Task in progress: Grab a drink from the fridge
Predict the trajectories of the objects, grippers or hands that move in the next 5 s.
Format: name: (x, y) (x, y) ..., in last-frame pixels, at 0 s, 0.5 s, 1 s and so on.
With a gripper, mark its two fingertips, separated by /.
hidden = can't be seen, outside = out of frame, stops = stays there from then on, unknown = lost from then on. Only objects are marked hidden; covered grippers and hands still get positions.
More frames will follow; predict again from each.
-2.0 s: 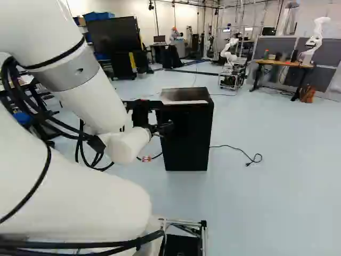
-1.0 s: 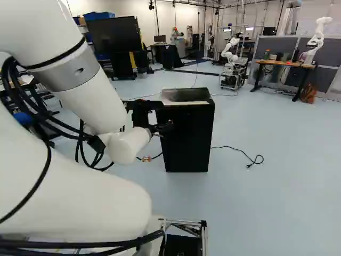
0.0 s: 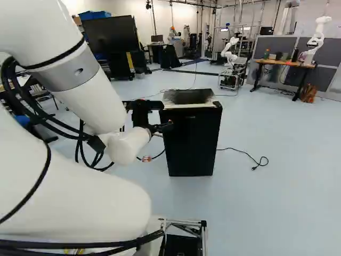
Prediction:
black mini fridge door: (191, 141) (196, 143) (200, 144) (203, 145) stops
gripper with orange fingertips: (145, 117)/(172, 122) (145, 117)/(172, 122) (145, 117)/(172, 122) (145, 117)/(172, 122) (145, 117)/(171, 122) (143, 116)/(169, 121) (141, 115)/(167, 121) (141, 114)/(165, 119) (143, 114)/(165, 118) (147, 113)/(167, 118) (155, 114)/(172, 120)

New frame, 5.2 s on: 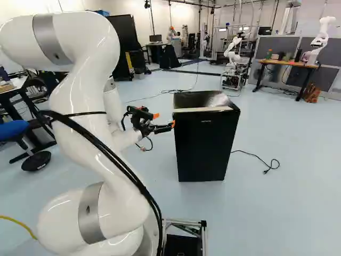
black mini fridge door: (204, 145) (204, 145) (204, 145) (204, 145) (204, 145) (204, 145) (204, 145) (206, 150) (208, 156) (209, 157) (210, 158)
gripper with orange fingertips: (159, 115)/(174, 122) (162, 114)/(176, 121) (164, 113)/(178, 121) (167, 113)/(181, 121) (170, 113)/(183, 122) (172, 113)/(185, 122) (174, 113)/(188, 123) (179, 116)/(192, 126) (184, 120)/(199, 131) (191, 125)/(205, 137) (197, 129)/(212, 144)

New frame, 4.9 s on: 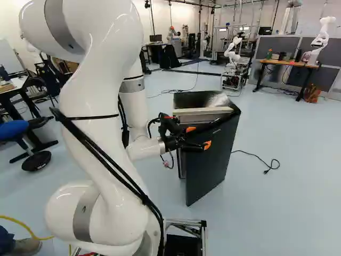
black mini fridge door: (209, 157) (214, 162) (218, 165) (224, 167) (231, 168) (241, 169) (249, 169) (256, 168) (259, 167) stops
red soda can: hidden hidden (223, 132) (225, 133) (228, 134) (232, 135) (235, 136) hidden hidden hidden (240, 137)
gripper with orange fingertips: (196, 128)/(210, 142) (205, 134)/(219, 150) (213, 140)/(228, 160) (225, 145)/(239, 169) (239, 150)/(253, 177) (253, 152)/(266, 180) (267, 153)/(280, 182) (281, 153)/(291, 183) (287, 153)/(297, 184) (279, 151)/(292, 181) (263, 144)/(282, 170)

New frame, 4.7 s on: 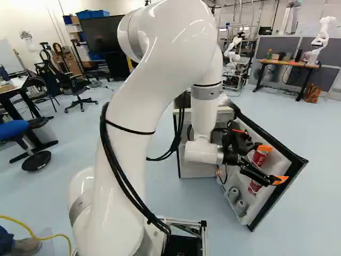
gripper with orange fingertips: (273, 148)/(289, 177) (254, 140)/(276, 163) (235, 133)/(258, 152) (220, 128)/(244, 141) (212, 128)/(237, 141) (204, 130)/(230, 141) (198, 132)/(223, 140) (199, 131)/(224, 139) (203, 130)/(227, 139) (209, 130)/(232, 139) (215, 131)/(237, 139)

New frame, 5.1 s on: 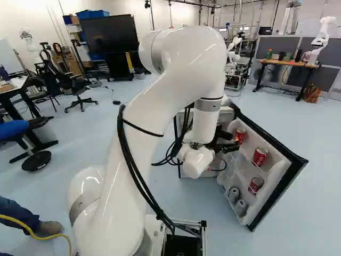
black mini fridge door: (259, 167) (259, 167) (259, 167) (259, 167) (259, 167) (259, 167) (259, 167) (259, 167) (259, 167) (254, 168) (250, 169)
red soda can: (240, 137) (240, 137) (240, 137) (240, 137) (240, 136) (239, 136) (239, 136) (239, 134) (238, 133) (236, 133) (234, 131)
gripper with orange fingertips: (215, 131)/(238, 139) (221, 131)/(242, 140) (225, 131)/(245, 142) (228, 131)/(248, 141) (233, 132)/(250, 141) (234, 134)/(245, 139) (234, 134)/(245, 139) (234, 133)/(245, 137) (233, 132)/(244, 137) (231, 131)/(242, 136) (228, 129)/(240, 134)

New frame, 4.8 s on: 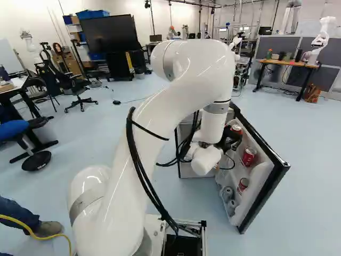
red soda can: (235, 133) (231, 128) (226, 124) (221, 118) (212, 111) (204, 104) (198, 99) (196, 100) stops
gripper with orange fingertips: (230, 131)/(241, 136) (225, 127)/(237, 131) (221, 122)/(233, 127) (215, 117)/(227, 121) (206, 110)/(219, 113) (198, 102)/(211, 105) (193, 98)/(205, 101) (191, 98)/(203, 101) (189, 99)/(200, 101) (185, 99)/(204, 101) (182, 97)/(208, 99)

